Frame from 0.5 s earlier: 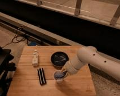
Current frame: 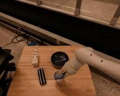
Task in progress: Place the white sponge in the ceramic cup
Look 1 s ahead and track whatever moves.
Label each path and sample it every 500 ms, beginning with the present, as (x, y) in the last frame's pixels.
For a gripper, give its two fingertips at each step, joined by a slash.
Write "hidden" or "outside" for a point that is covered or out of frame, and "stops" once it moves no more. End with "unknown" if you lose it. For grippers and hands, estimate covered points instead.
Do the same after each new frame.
robot's right gripper: (62, 78)/(60, 75) (64, 80)/(58, 73) (66, 83)/(55, 71)

